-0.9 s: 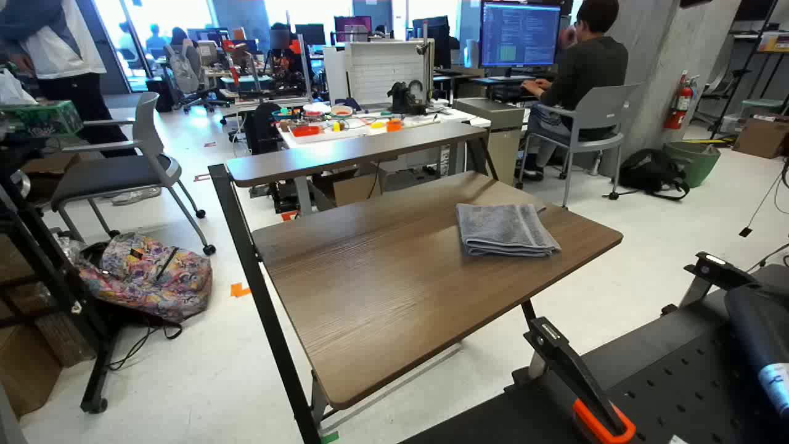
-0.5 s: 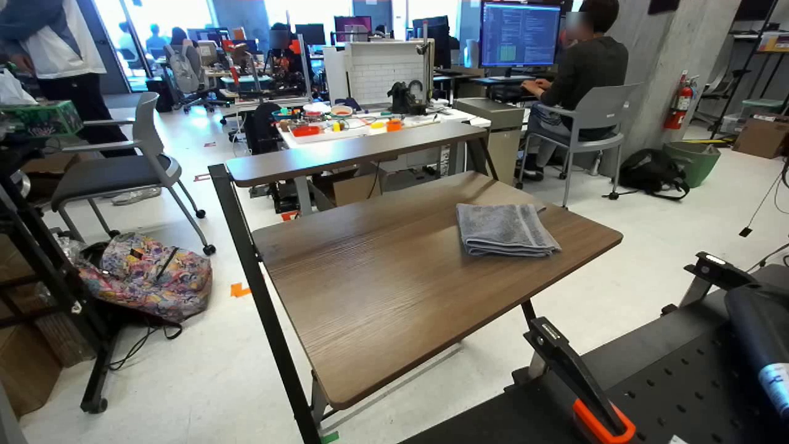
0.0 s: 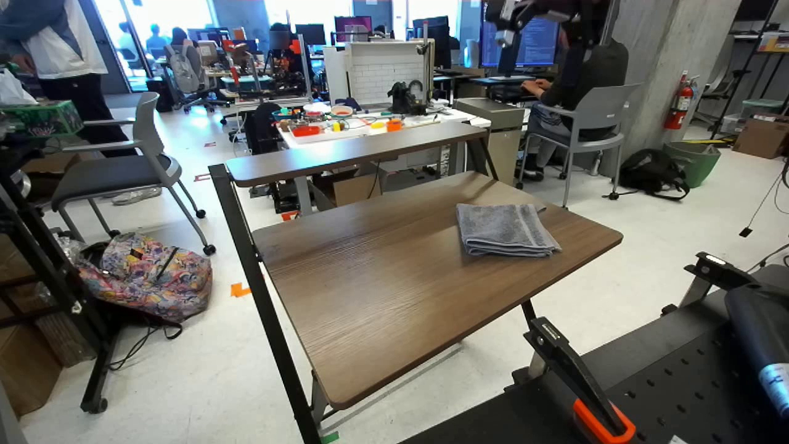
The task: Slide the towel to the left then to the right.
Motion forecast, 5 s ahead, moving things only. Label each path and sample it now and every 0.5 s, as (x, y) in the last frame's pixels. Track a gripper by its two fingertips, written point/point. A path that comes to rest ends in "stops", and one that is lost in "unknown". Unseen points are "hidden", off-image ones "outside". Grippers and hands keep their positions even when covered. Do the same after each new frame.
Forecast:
gray folded towel: (504, 229) (504, 229) (504, 229) (504, 229) (495, 232) (462, 242) (429, 252) (404, 260) stops
gripper: (567, 84)/(510, 75) (526, 153)/(479, 150) (532, 187)/(490, 185) (535, 211)/(495, 210) (525, 228)/(485, 230) (503, 234)/(462, 239) (463, 253)/(420, 261) (419, 247)/(372, 255) (411, 215)/(360, 219) (435, 241)/(385, 246) (442, 256)/(395, 262)

